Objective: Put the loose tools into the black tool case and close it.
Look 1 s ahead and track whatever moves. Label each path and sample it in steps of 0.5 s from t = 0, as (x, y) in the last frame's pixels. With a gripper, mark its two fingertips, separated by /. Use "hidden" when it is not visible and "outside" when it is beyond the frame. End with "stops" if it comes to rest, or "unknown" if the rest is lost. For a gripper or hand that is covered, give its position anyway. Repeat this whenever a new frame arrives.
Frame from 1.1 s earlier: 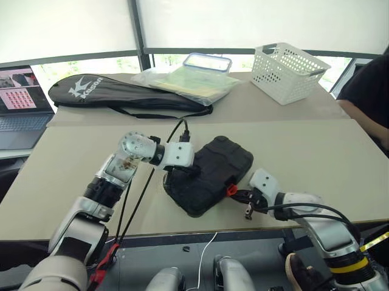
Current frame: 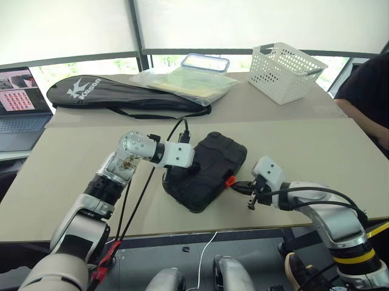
left gripper: (200, 165)/(198, 170) (194, 163)/(193, 171) (190, 161)/(188, 172)
right gripper: (232, 184)/(230, 187) (235, 178)/(233, 183) (238, 174)/(235, 180)

